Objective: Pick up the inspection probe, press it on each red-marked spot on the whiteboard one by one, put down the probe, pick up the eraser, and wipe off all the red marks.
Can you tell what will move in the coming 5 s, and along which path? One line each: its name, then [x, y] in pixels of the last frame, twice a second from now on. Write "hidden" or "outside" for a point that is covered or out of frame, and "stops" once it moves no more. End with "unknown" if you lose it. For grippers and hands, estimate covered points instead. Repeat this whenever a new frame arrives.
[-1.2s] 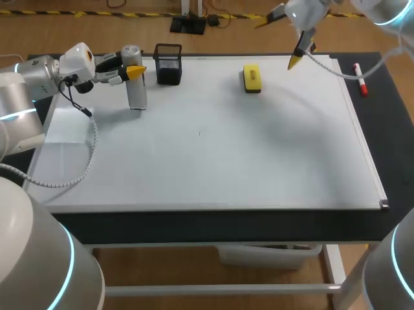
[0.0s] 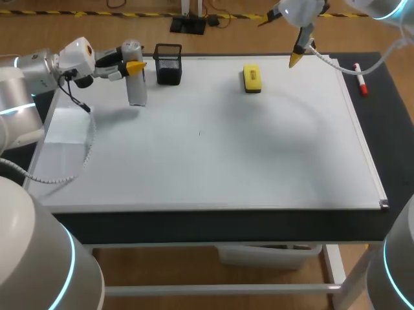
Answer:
gray cylindrical inspection probe: [134, 73] [136, 39] [147, 21] [154, 22] [161, 23] [165, 28] [167, 34] [169, 40] [169, 44] [169, 46] [168, 48]
robot's left gripper: [139, 54] [140, 19] outside [164, 0] [168, 1] [171, 6] [171, 13] [173, 20] [174, 24] [173, 27] [171, 29]

